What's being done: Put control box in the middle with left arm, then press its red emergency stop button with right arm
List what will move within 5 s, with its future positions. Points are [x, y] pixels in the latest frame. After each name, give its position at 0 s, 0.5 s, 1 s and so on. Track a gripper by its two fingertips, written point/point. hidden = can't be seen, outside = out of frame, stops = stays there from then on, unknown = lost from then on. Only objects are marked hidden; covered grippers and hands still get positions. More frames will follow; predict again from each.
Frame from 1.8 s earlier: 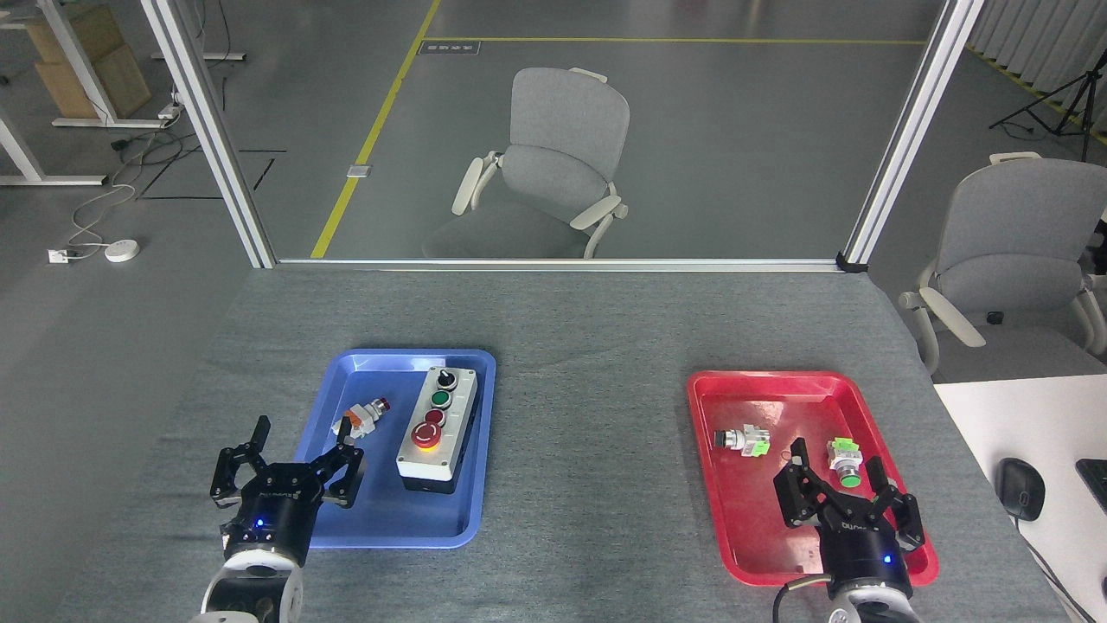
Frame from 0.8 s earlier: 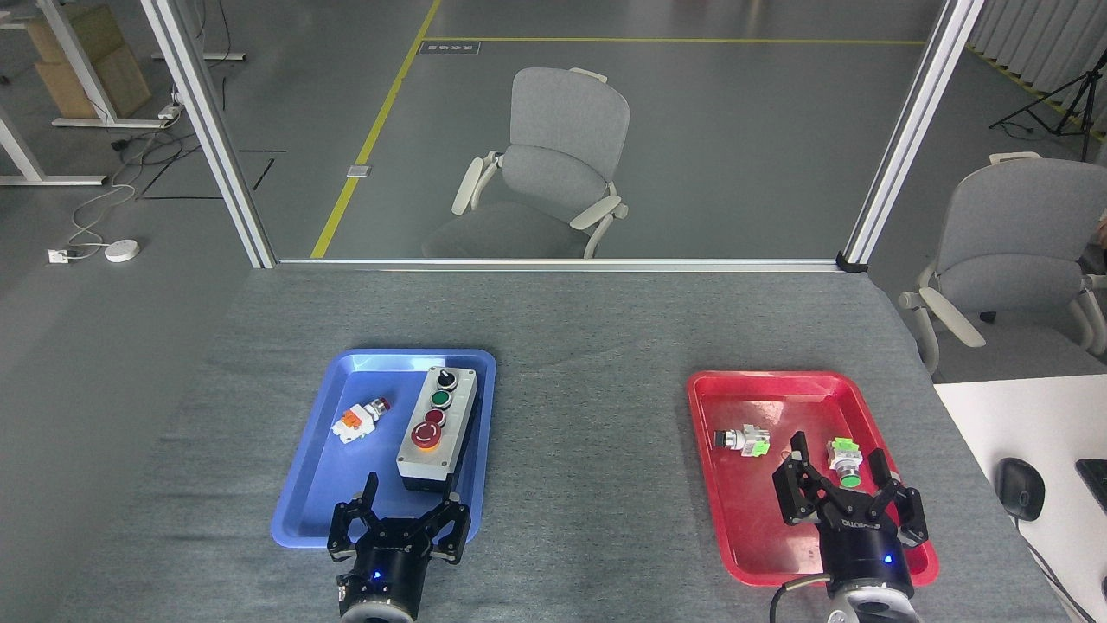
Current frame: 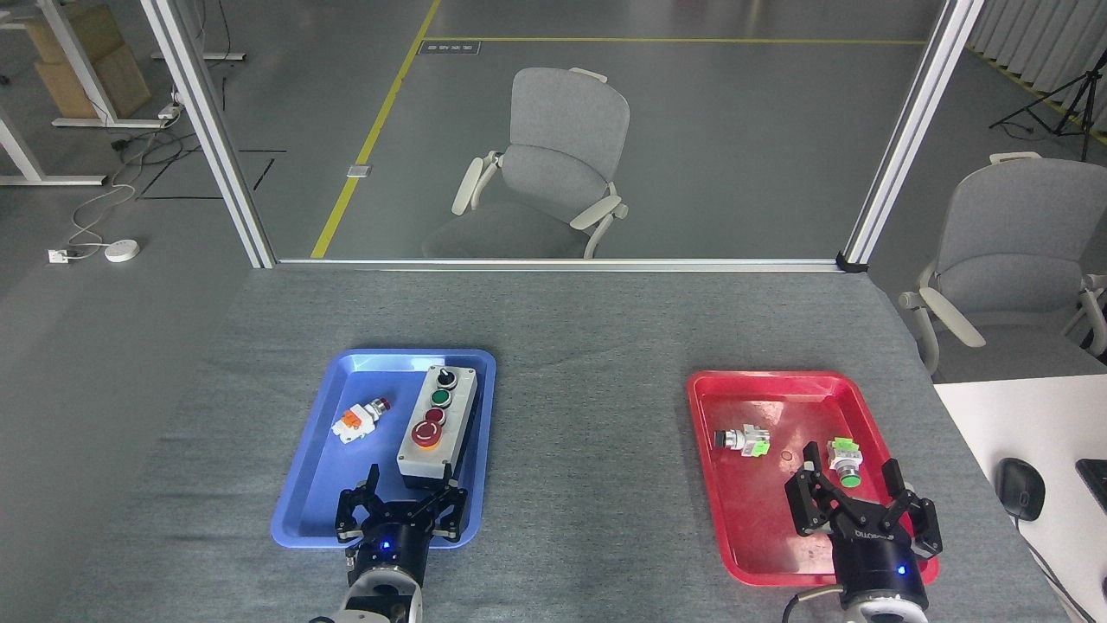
grey control box with buttons: [438, 427] [438, 424] [439, 422] [439, 416] [439, 413] [439, 412] [445, 409] [457, 393] [497, 343] [585, 409] [599, 447]
robot's left gripper: [373, 468]/[439, 465] [377, 467]/[442, 465] [406, 461]/[470, 459] [404, 454]/[467, 453] [397, 452]/[459, 451] [394, 440]/[456, 440] [416, 431]/[455, 429] [443, 418]/[443, 418] [487, 369]/[487, 369] [582, 427]/[582, 427] [576, 463]/[591, 468]
robot's right gripper: [883, 461]/[811, 447] [883, 448]/[810, 439] [878, 441]/[802, 438] [872, 445]/[796, 443] [865, 444]/[788, 444] [868, 440]/[791, 441] [872, 442]/[794, 440] [881, 454]/[803, 450] [889, 465]/[812, 460] [865, 474]/[790, 471] [848, 478]/[775, 474]

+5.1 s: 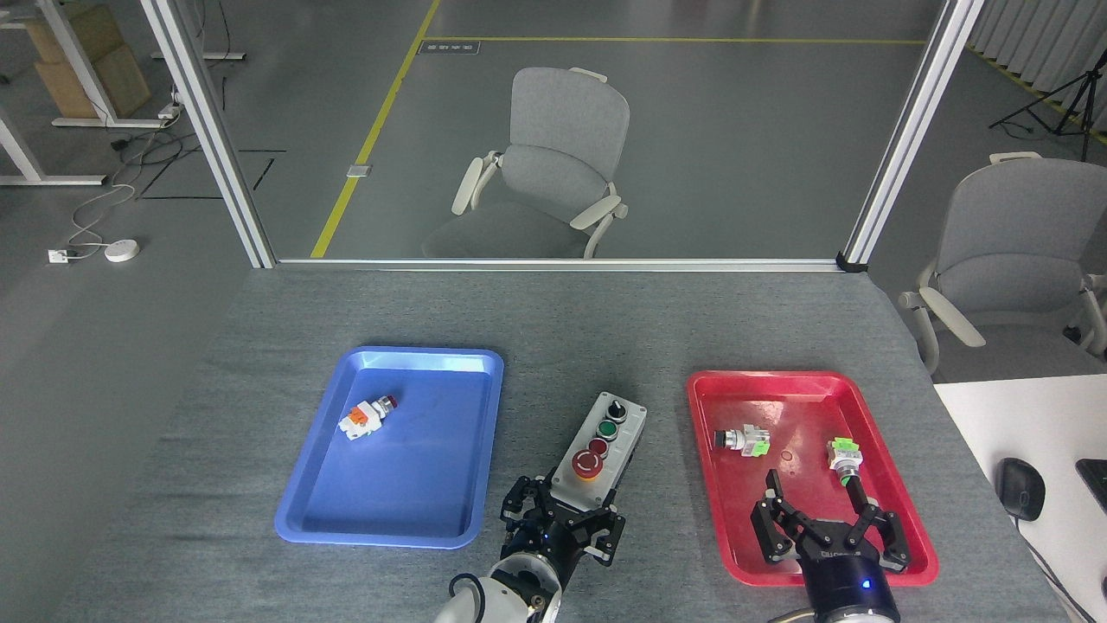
robot's left gripper: [570, 471]/[594, 480] [548, 478]/[607, 501] [503, 488]/[564, 512] [371, 447]/[439, 461] [273, 390]/[345, 383] [271, 380]/[342, 371] [293, 364]/[363, 360] [309, 393]/[376, 388] [328, 429]/[391, 419] stops
robot's right gripper: [846, 479]/[773, 474] [844, 477]/[774, 474] [798, 466]/[778, 465] [726, 454]/[726, 454] [630, 436]/[630, 436] [576, 444]/[576, 444] [570, 459]/[570, 459] [595, 426]/[575, 429] [714, 424]/[649, 427] [827, 493]/[761, 488] [890, 512]/[822, 505]

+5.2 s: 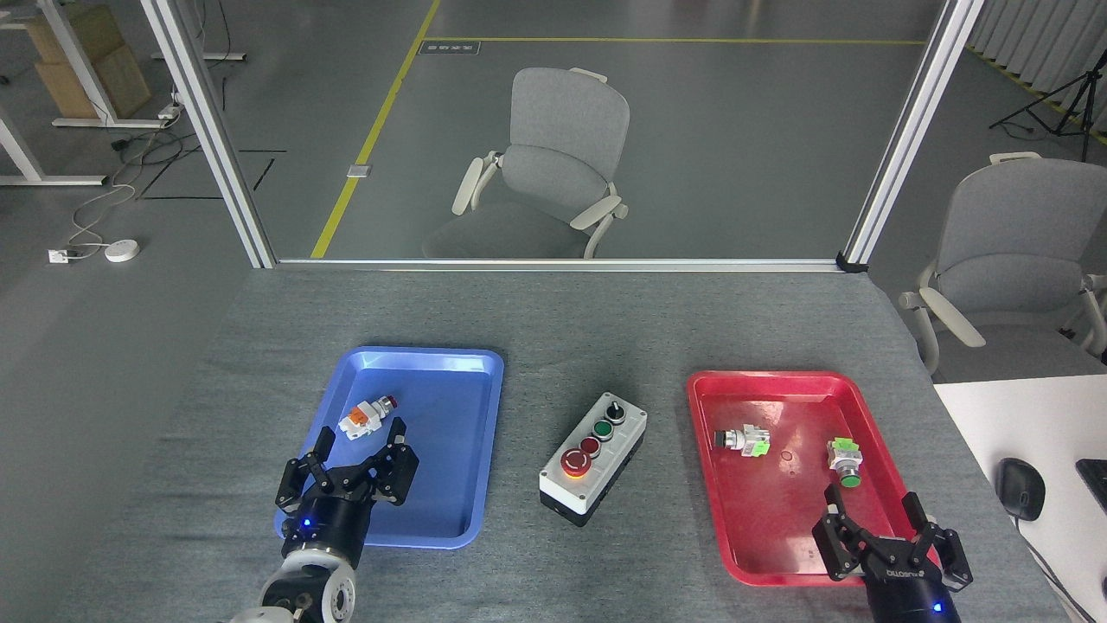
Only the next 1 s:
robot's right gripper: [903, 493]/[833, 487] [915, 477]/[845, 466] [886, 479]/[816, 472]

